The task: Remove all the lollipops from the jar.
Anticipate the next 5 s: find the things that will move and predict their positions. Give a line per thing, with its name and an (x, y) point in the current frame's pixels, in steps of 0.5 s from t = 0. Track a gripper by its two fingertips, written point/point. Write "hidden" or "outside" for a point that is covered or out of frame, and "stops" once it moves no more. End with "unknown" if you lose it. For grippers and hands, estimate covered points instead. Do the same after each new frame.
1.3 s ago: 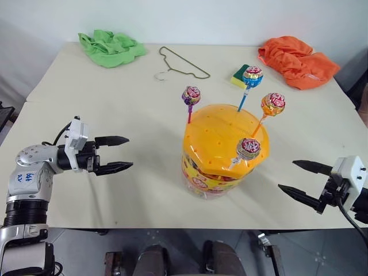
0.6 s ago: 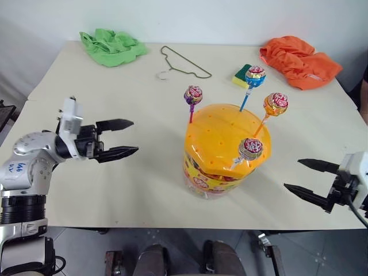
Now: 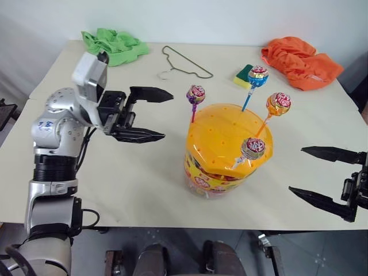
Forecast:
purple lollipop: (193, 101) (191, 81) (190, 61) (173, 60) (113, 122) (90, 140) stops
white lollipop: (248, 151) (248, 150) (247, 148) (247, 148) (250, 149) (250, 149) (250, 149) (250, 149) (249, 148) (249, 145) (264, 134)
left gripper: (174, 97)/(166, 136) (179, 80)/(175, 107) (184, 63)/(184, 78) (172, 64)/(175, 69) (113, 123)/(113, 126) (91, 140)/(91, 144) (106, 115)/(109, 119) (148, 85)/(154, 110) (147, 96)/(146, 124) (147, 101)/(144, 131) (147, 99)/(142, 129)
right gripper: (301, 150)/(288, 187) (308, 145)/(292, 181) (314, 140)/(295, 174) (317, 136)/(297, 169) (308, 135)/(292, 171) (311, 126)/(292, 162) (309, 125)/(292, 162) (281, 134)/(262, 175) (244, 137)/(231, 185) (231, 149)/(227, 166) (235, 140)/(234, 145)

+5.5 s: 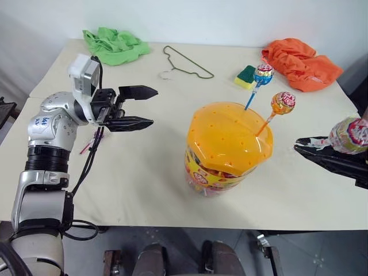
white lollipop: (342, 137) (347, 144) (324, 158) (313, 162) (308, 163) (308, 163) (308, 163) (308, 163) (304, 159) stops
orange lollipop: (278, 109) (271, 106) (274, 107) (274, 107) (274, 107) (274, 107) (316, 73) (363, 44) (318, 101) (292, 119) (274, 112)
blue lollipop: (260, 81) (254, 81) (257, 81) (257, 81) (257, 81) (257, 81) (259, 82) (259, 80) (248, 80) stops
left gripper: (159, 93)/(154, 122) (160, 94)/(153, 126) (152, 86)/(143, 121) (143, 91)/(135, 125) (140, 97)/(133, 129) (141, 101)/(134, 133) (140, 103)/(132, 135) (138, 103)/(131, 136) (135, 106)/(127, 139) (134, 109)/(126, 143) (136, 103)/(129, 137)
right gripper: (296, 141)/(294, 147) (337, 152)/(335, 155) (320, 167)/(317, 169) (326, 165)/(308, 172) (298, 137)/(277, 159) (252, 105)/(236, 143) (304, 55)/(294, 75) (362, 13)/(359, 17) (313, 91)/(310, 93) (304, 114)/(289, 118) (301, 83)/(281, 101)

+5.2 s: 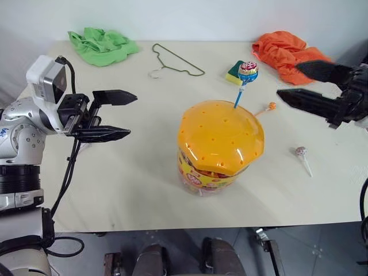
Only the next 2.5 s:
blue lollipop: (246, 79) (247, 79) (264, 88) (306, 110) (348, 131) (362, 144)
left gripper: (138, 98)/(131, 132) (138, 104)/(131, 138) (135, 109)/(128, 144) stops
right gripper: (294, 66)/(276, 92) (228, 86)/(222, 108) (235, 94)/(233, 102) (284, 112)/(282, 118) (333, 130)/(331, 134) (350, 141)/(348, 144)

